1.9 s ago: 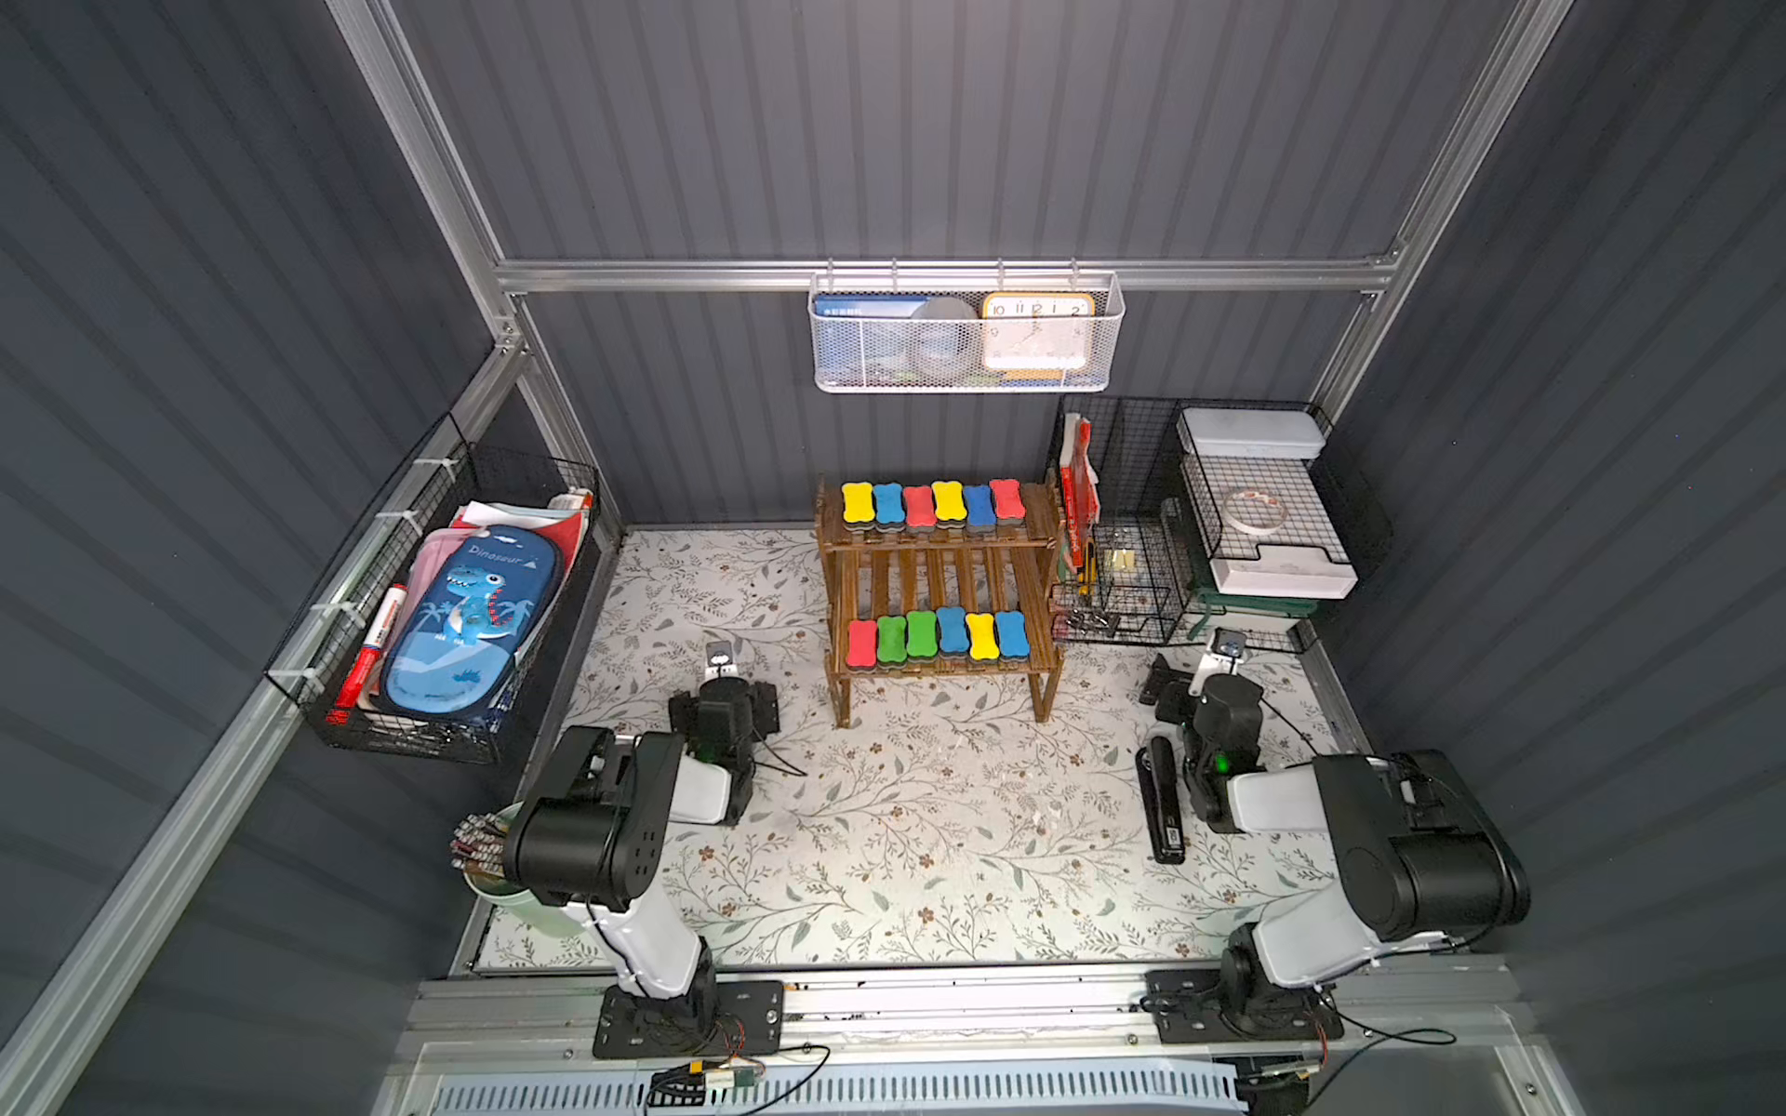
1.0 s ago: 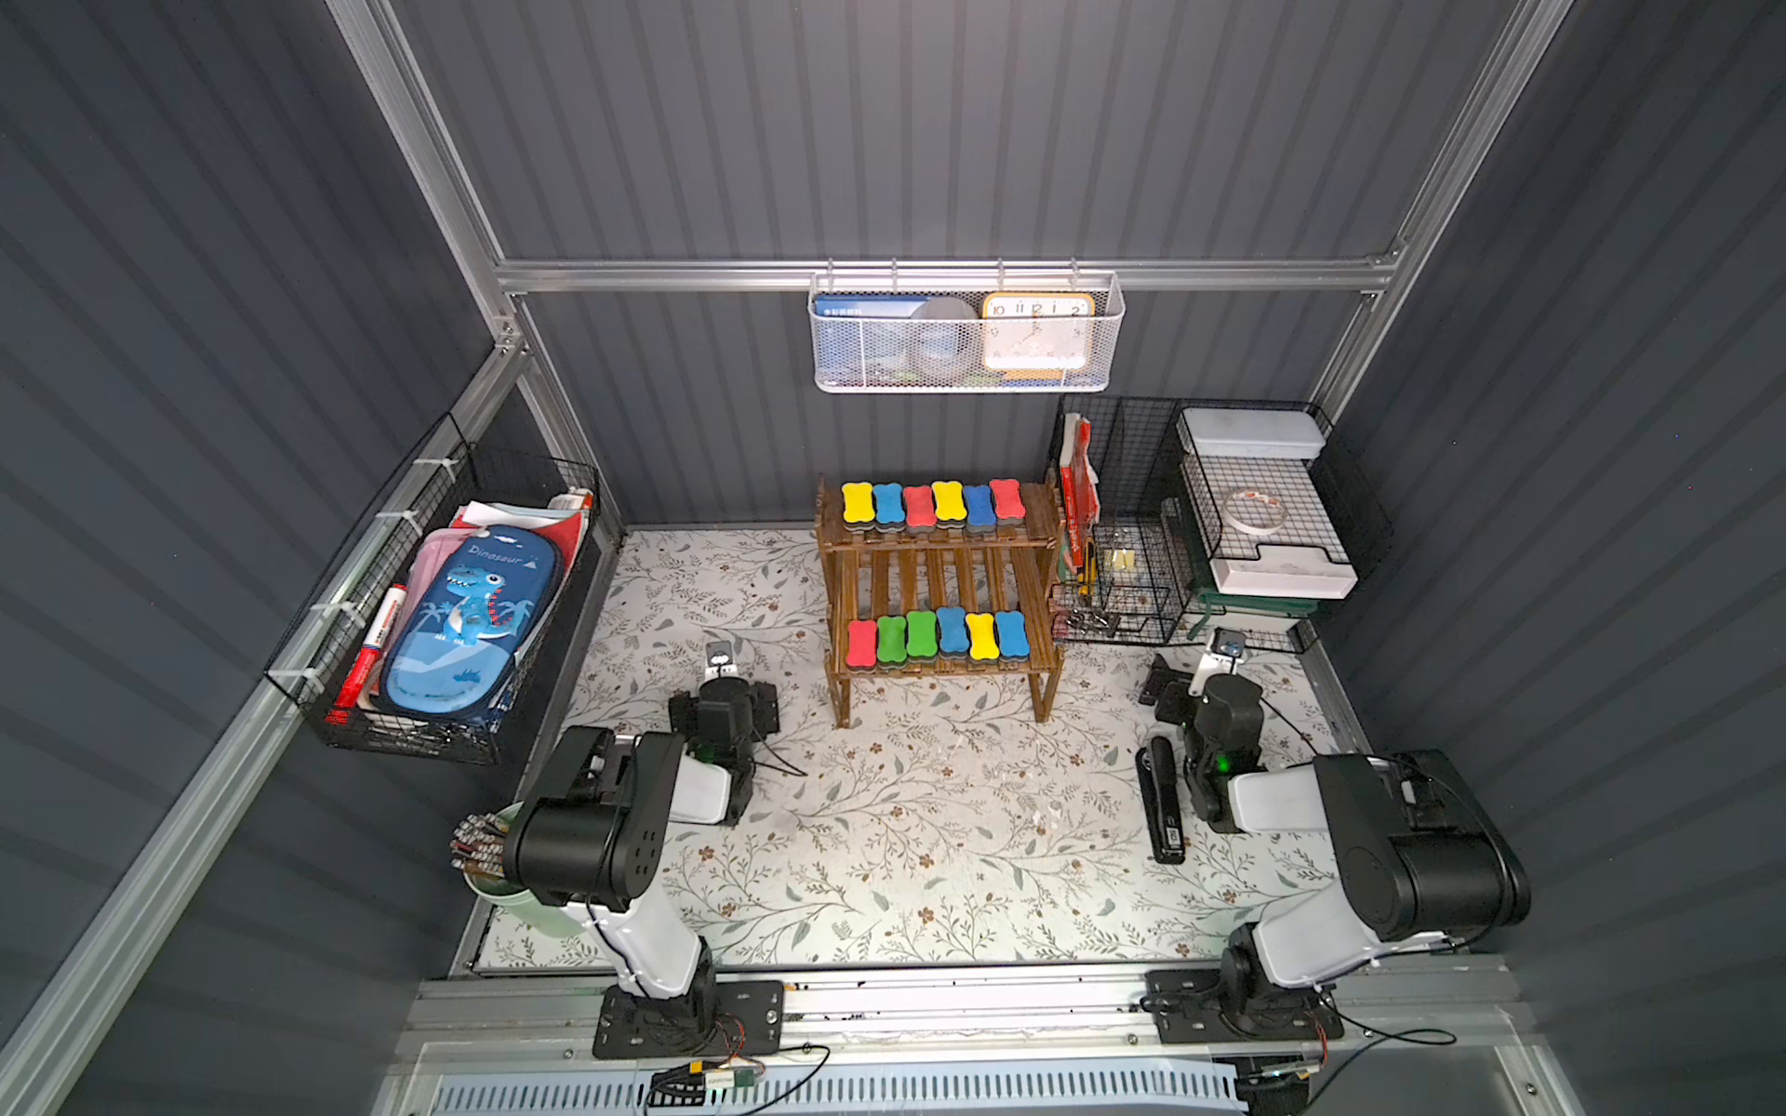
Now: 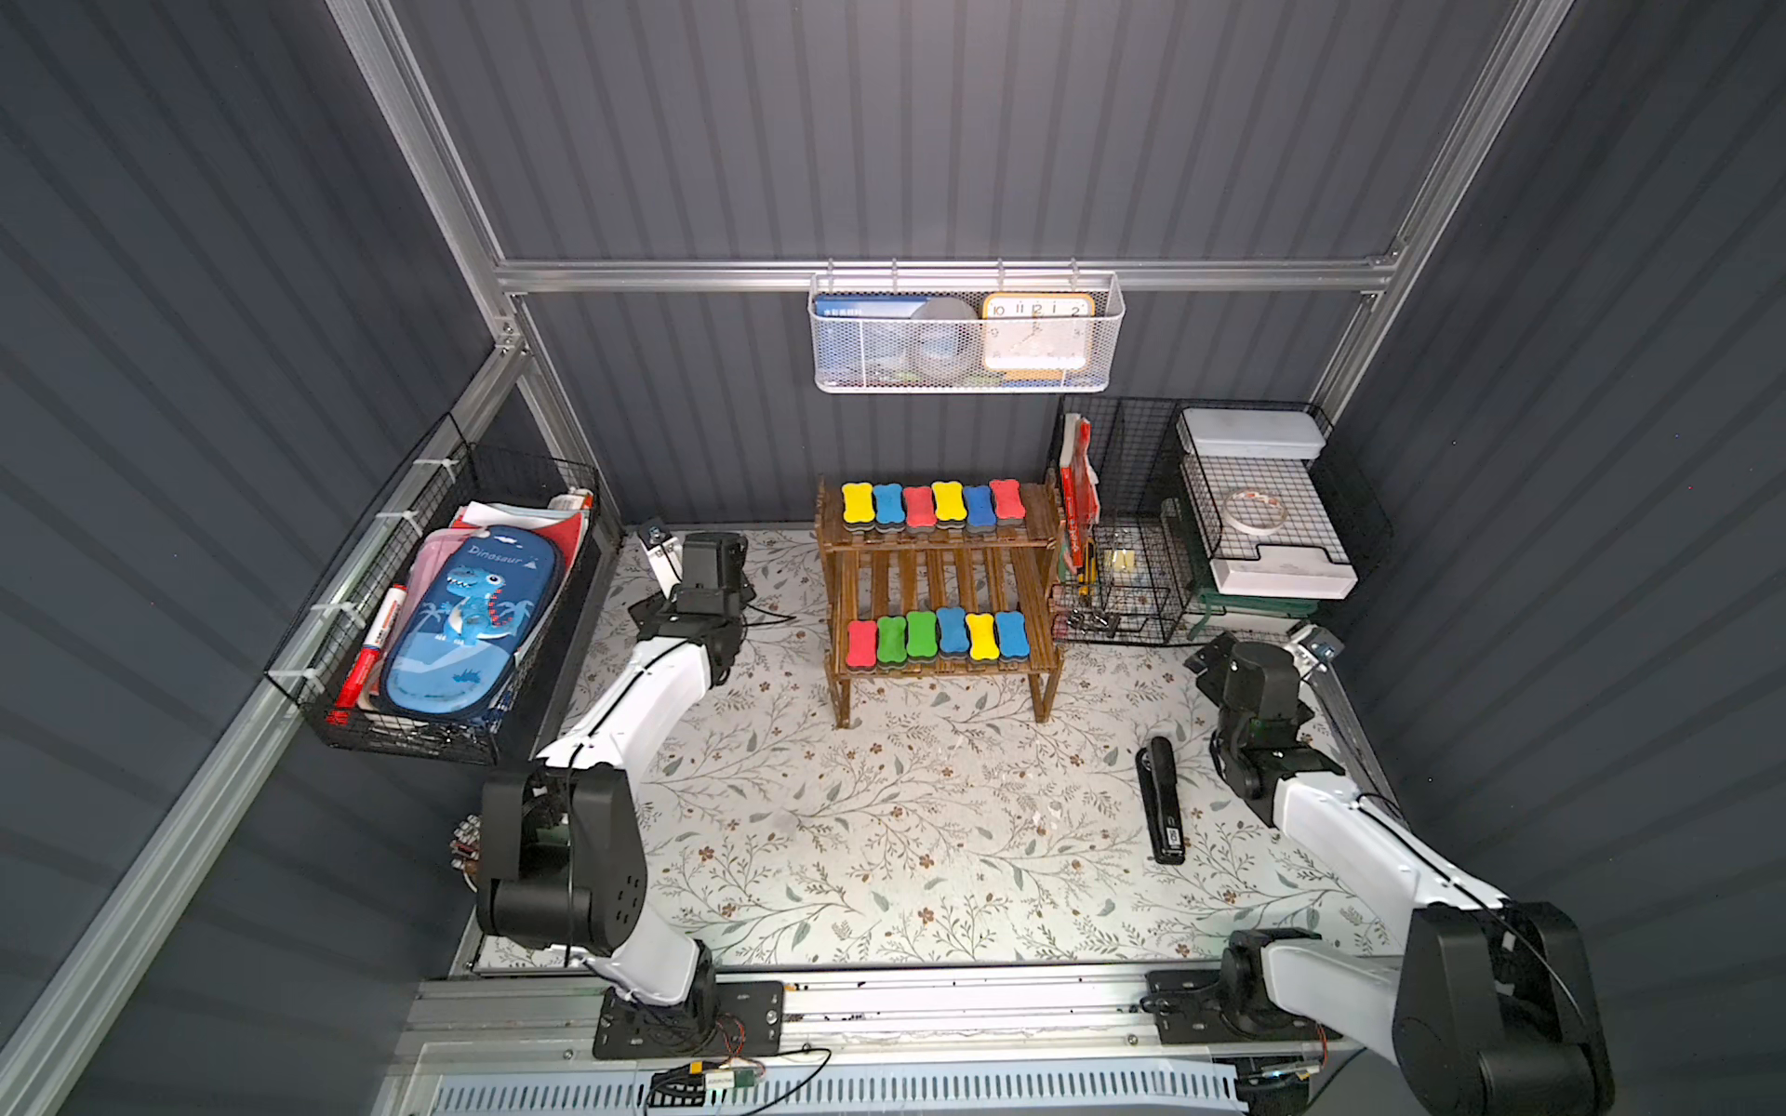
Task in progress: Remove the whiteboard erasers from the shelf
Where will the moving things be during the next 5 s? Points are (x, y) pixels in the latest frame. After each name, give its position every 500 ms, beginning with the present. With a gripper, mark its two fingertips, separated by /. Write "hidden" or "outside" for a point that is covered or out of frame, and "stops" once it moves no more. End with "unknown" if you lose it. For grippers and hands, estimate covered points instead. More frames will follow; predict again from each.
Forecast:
robot's left gripper: (652, 609)/(715, 576) (691, 619)/(755, 590) (751, 604)/(810, 584) (774, 623)/(833, 609) (784, 641)/(824, 633) (794, 653)/(825, 647) (802, 654)/(826, 650) (810, 658)/(833, 654) (821, 664)/(832, 663) (821, 663)/(828, 662) (816, 678)/(823, 677)
robot's right gripper: (1219, 639)/(1275, 684) (1189, 626)/(1241, 664) (1119, 594)/(1153, 606) (1052, 510)/(1081, 513) (1057, 620)/(1088, 624) (1056, 622)/(1085, 626) (1056, 624)/(1084, 628) (1047, 631)/(1074, 635) (1045, 635)/(1069, 639) (1049, 649)/(1055, 650) (1049, 661)/(1055, 661)

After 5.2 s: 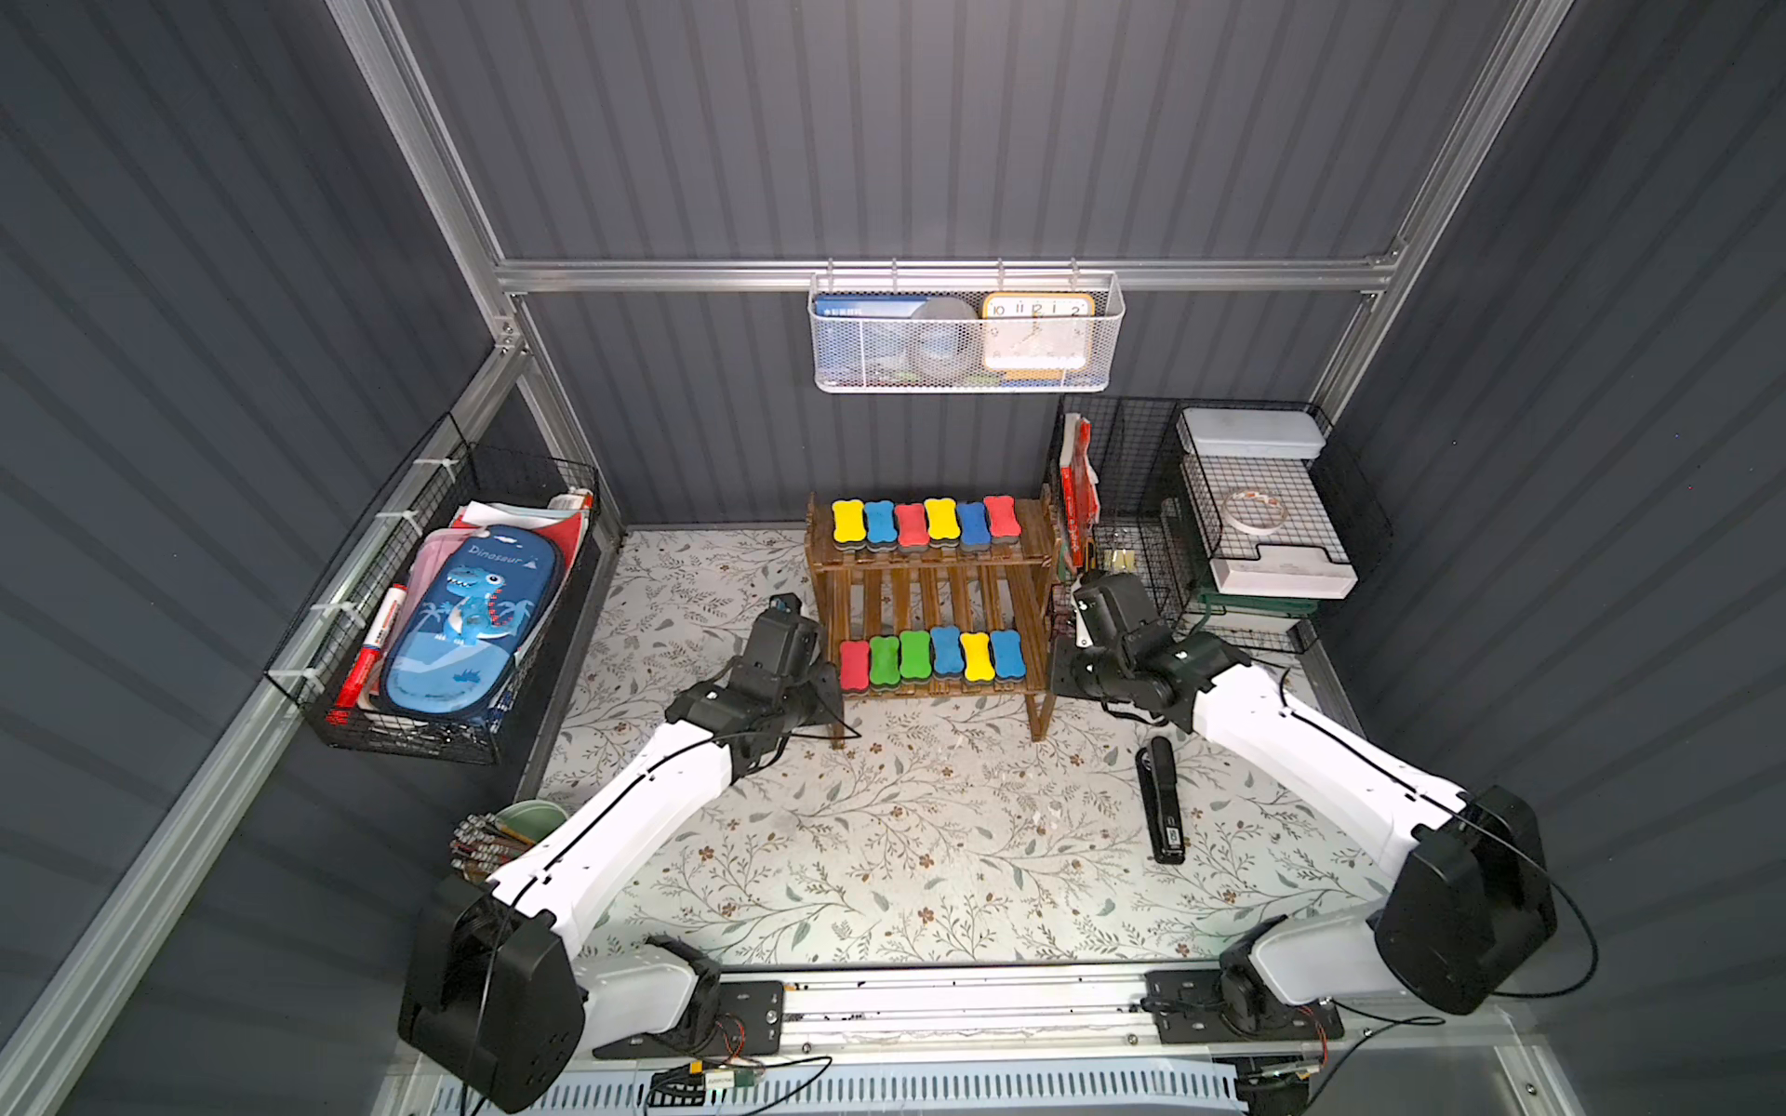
red eraser: (1002, 516) (1002, 525) (1002, 525) (1002, 525) (1002, 525) (1002, 525) hidden hidden (1032, 543) (1082, 683) (1065, 776)
robot's left gripper: (816, 685)/(822, 684) (817, 696)/(823, 695) (791, 697)/(828, 692) (773, 642)/(848, 633) (775, 655)/(850, 648) (775, 661)/(849, 654) (773, 665)/(847, 659) stops
robot's right gripper: (1049, 667)/(1056, 667) (1052, 676)/(1058, 676) (1052, 667)/(1072, 670) (1060, 543)/(1089, 546) (987, 514)/(1019, 513) (986, 513)/(1019, 511) (987, 524)/(1015, 522) (990, 527)/(1014, 526) (1030, 522)/(1050, 522) (1072, 707)/(1088, 708) (1044, 787)/(1056, 789)

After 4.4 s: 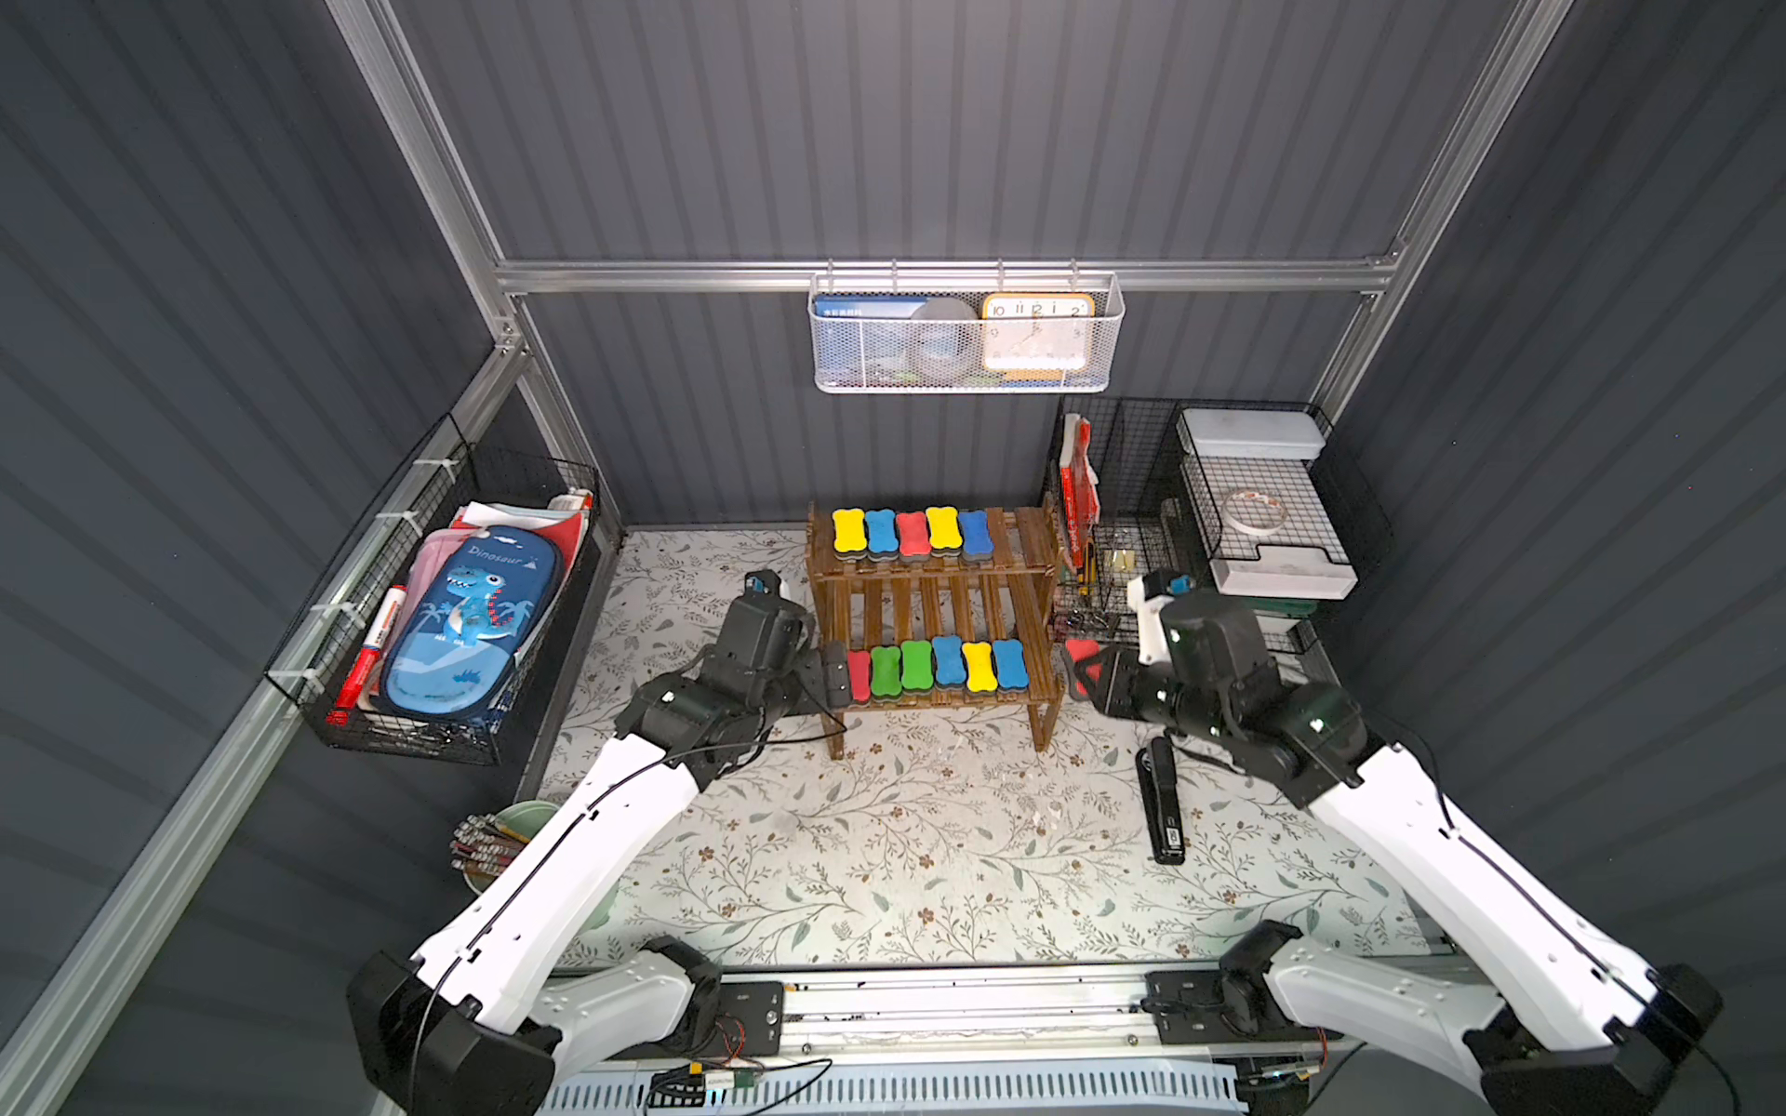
red eraser: (1086, 664) (1069, 757) (1052, 851) (1052, 854) (1055, 854) (1050, 849) (1037, 814) stops
robot's left gripper: (764, 669)/(839, 662) (763, 673)/(839, 666) (760, 681)/(836, 675) (759, 680)/(835, 674) (759, 681)/(835, 675) (759, 683)/(835, 677) (759, 684)/(835, 678) (764, 694)/(835, 690) (792, 723)/(823, 721) (819, 726)/(838, 724) (811, 706)/(829, 704)
robot's right gripper: (1076, 663)/(1092, 665) (1050, 790)/(1062, 792) (1037, 796)/(1066, 795) (1039, 853)/(1078, 841) (1035, 854)/(1068, 839) (1034, 852)/(1053, 843) (1028, 804)/(1044, 804) (1023, 788)/(1054, 792) (1048, 749)/(1074, 750) (1087, 724)/(1114, 727) (1094, 711)/(1122, 715)

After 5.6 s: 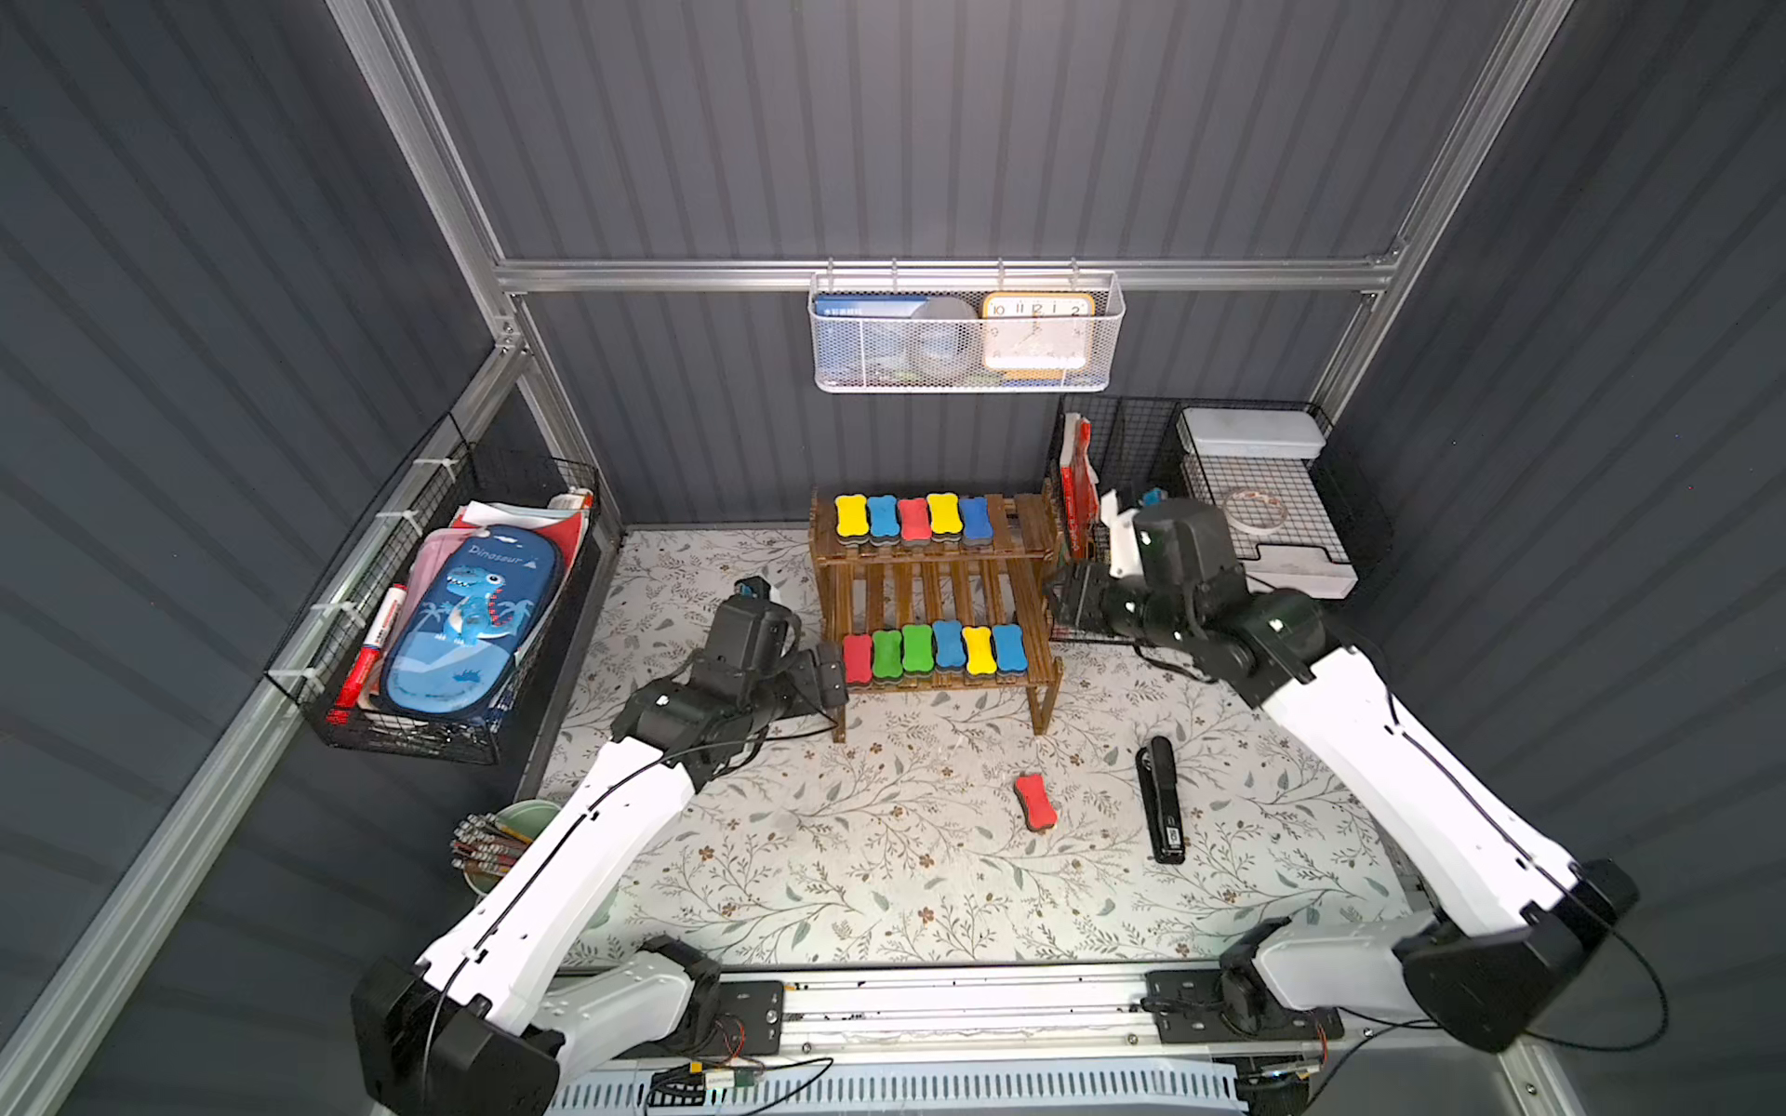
blue eraser: (974, 519) (974, 519) hidden hidden hidden hidden (1013, 705) (1005, 745) (997, 785) (994, 801) (994, 801)
robot's left gripper: (766, 679)/(838, 667) (759, 687)/(832, 675) (754, 693)/(827, 681) (752, 698)/(826, 687) stops
robot's right gripper: (1044, 591)/(1080, 594) (962, 503)/(999, 503) (958, 518)/(993, 516) (968, 515)/(1001, 513) (968, 521)/(990, 519) (1008, 552)/(1029, 551) (1003, 764)/(1022, 766) (975, 789)/(993, 792) (981, 790)/(1003, 793) (973, 786)/(1009, 791) (976, 704)/(1010, 703)

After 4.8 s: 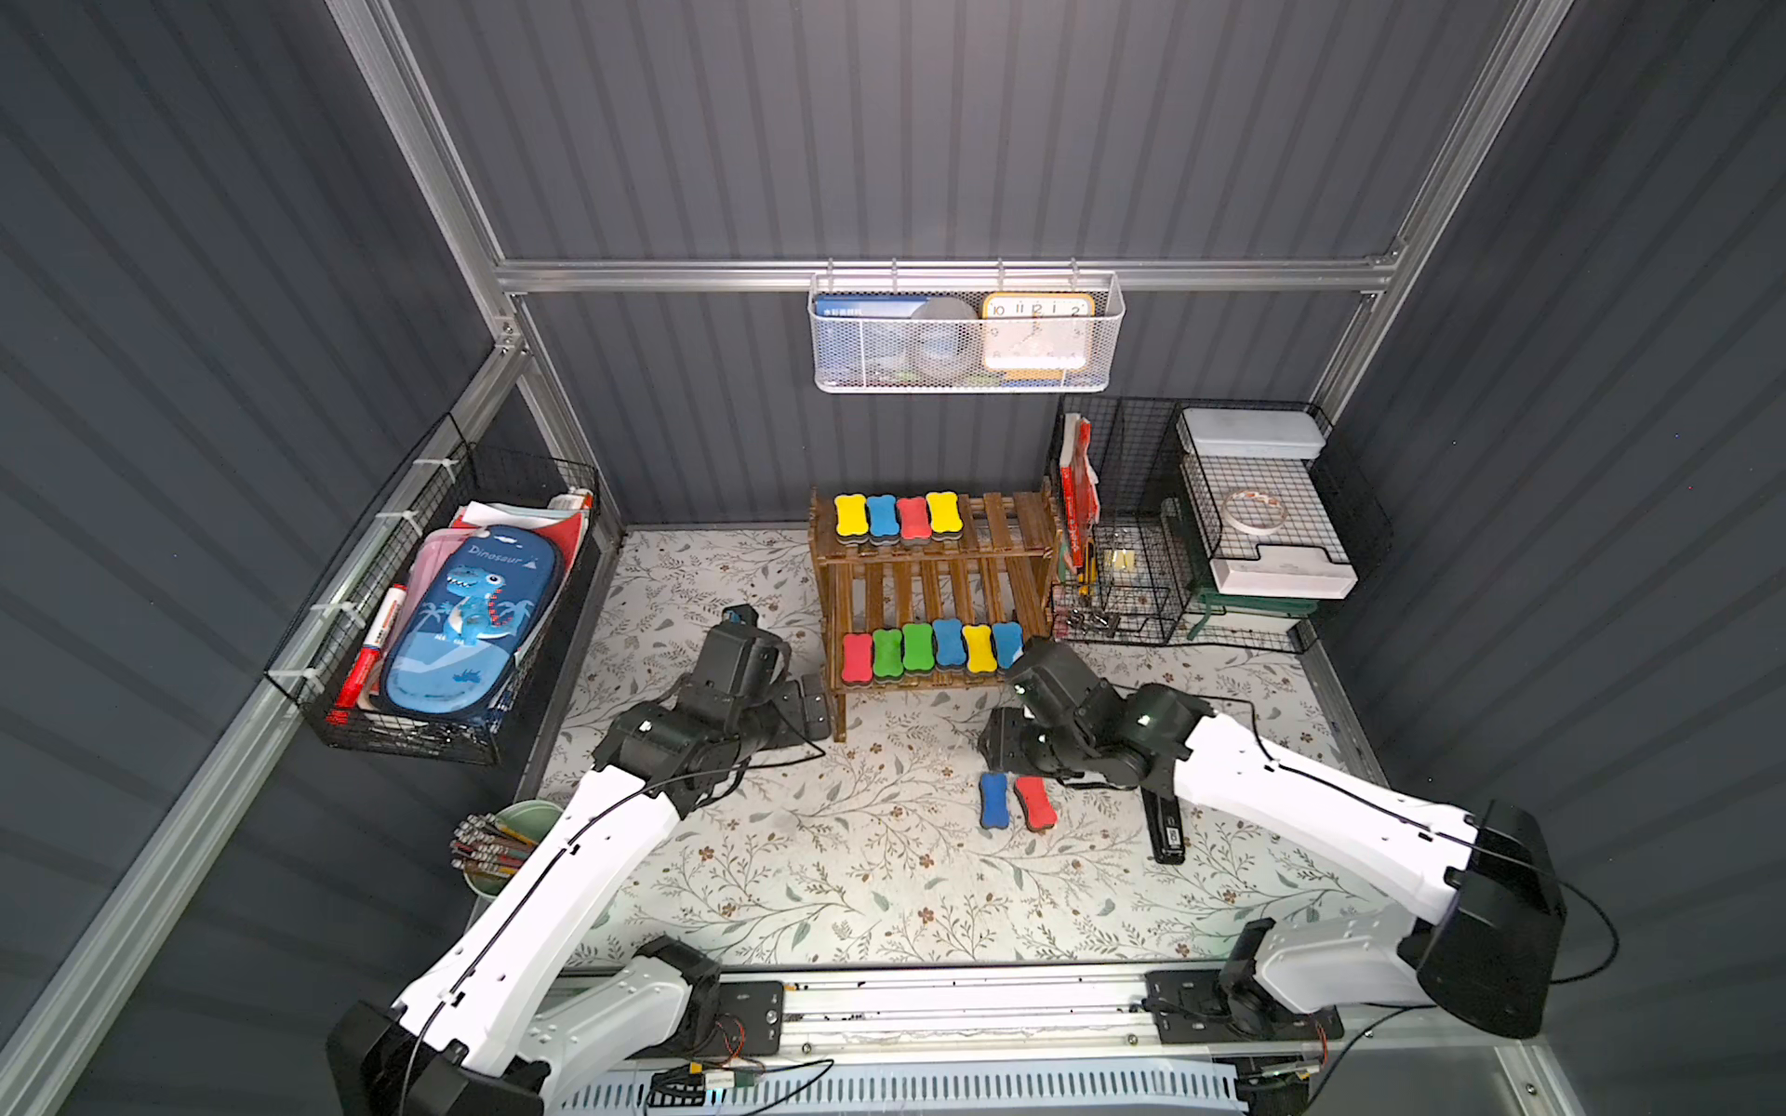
yellow eraser: (943, 513) (943, 513) (943, 513) hidden hidden (943, 513) (951, 512) hidden hidden hidden (974, 650)
robot's left gripper: (743, 708)/(818, 698) (745, 708)/(820, 698) (740, 709)/(816, 699) (731, 719)/(808, 711) (721, 733)/(800, 730) stops
robot's right gripper: (979, 746)/(1012, 748) (958, 571)/(993, 569) (975, 516)/(1010, 518) (931, 527)/(970, 527) (925, 513)/(965, 512) (933, 506)/(966, 506) (950, 508)/(979, 508) (941, 507)/(981, 505) (939, 516)/(977, 514) (945, 514)/(969, 513) (964, 606)/(988, 607)

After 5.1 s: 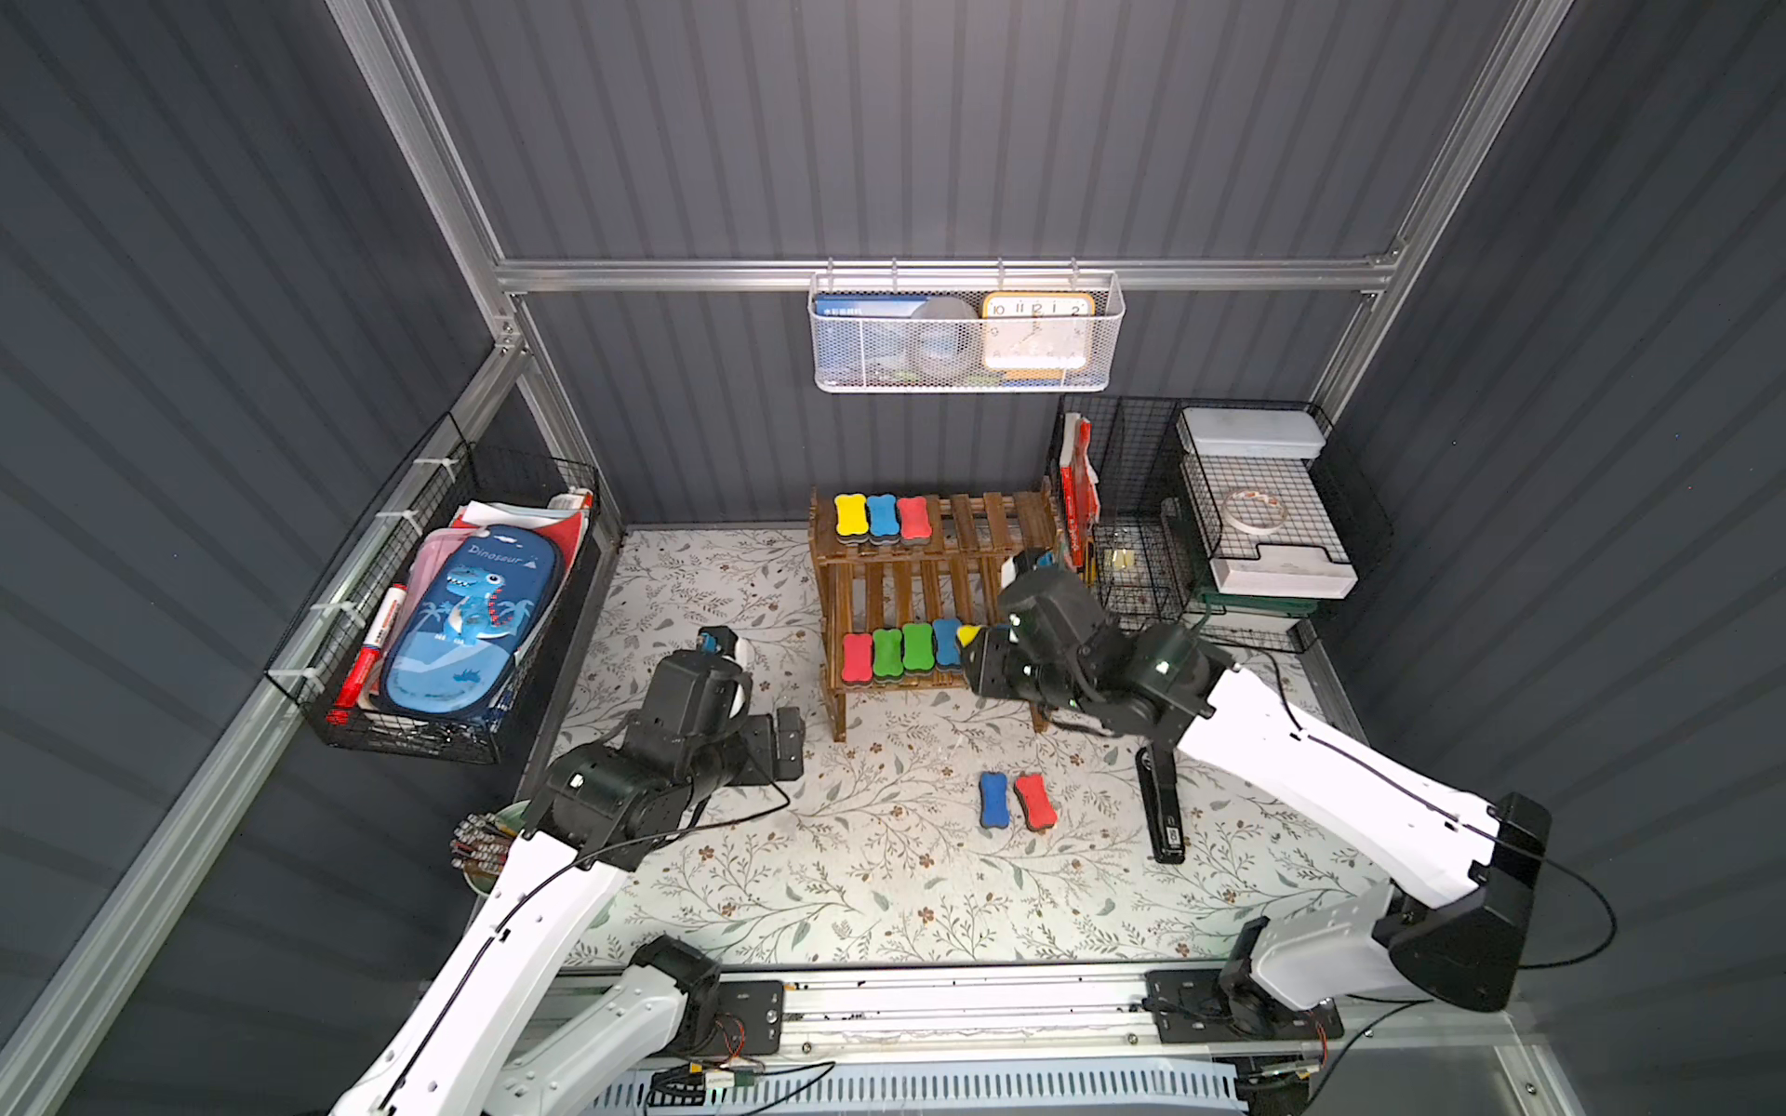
yellow eraser: (974, 650) hidden hidden hidden (960, 792) stops
robot's left gripper: (717, 729)/(797, 728) (710, 732)/(791, 732) (709, 734)/(790, 733) (709, 733)/(789, 733) (720, 724)/(800, 724) (798, 560)/(862, 558) (906, 521)/(959, 526) (901, 515)/(952, 522) stops
robot's right gripper: (963, 651)/(987, 652) (940, 784)/(962, 785) (947, 783)/(969, 786) (940, 785)/(973, 791) (942, 770)/(975, 772) (977, 727)/(1005, 726) (1045, 700)/(1071, 702) (1058, 706)/(1084, 709) (1068, 704)/(1094, 708) stops

